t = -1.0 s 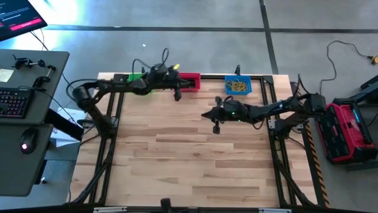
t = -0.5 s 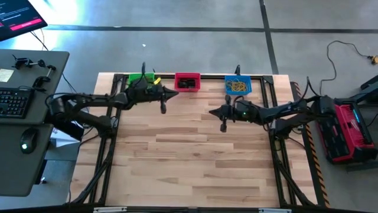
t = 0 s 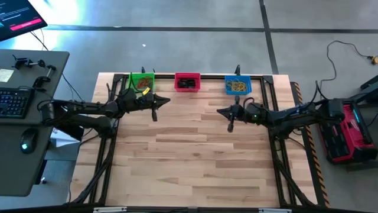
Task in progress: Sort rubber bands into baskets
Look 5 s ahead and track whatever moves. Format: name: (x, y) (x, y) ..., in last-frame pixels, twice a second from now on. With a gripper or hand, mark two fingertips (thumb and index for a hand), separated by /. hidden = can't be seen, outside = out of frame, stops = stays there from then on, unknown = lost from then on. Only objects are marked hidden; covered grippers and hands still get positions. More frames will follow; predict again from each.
human hand: outside outside outside outside outside outside outside outside (32, 165)/(19, 151) (38, 150)/(28, 137) (36, 149)/(30, 135)
robot's left gripper: (171, 99)/(171, 99) (166, 100)/(166, 100) (166, 101)/(166, 101) (161, 101)/(161, 101) (149, 105)/(149, 105) (146, 107)/(146, 107) (147, 108)/(147, 108) (147, 108)/(147, 108) (147, 108)/(147, 108) (148, 111)/(148, 111) (148, 111)/(148, 111)
robot's right gripper: (216, 111)/(216, 111) (227, 112)/(227, 112) (232, 115)/(232, 115) (238, 111)/(238, 111) stops

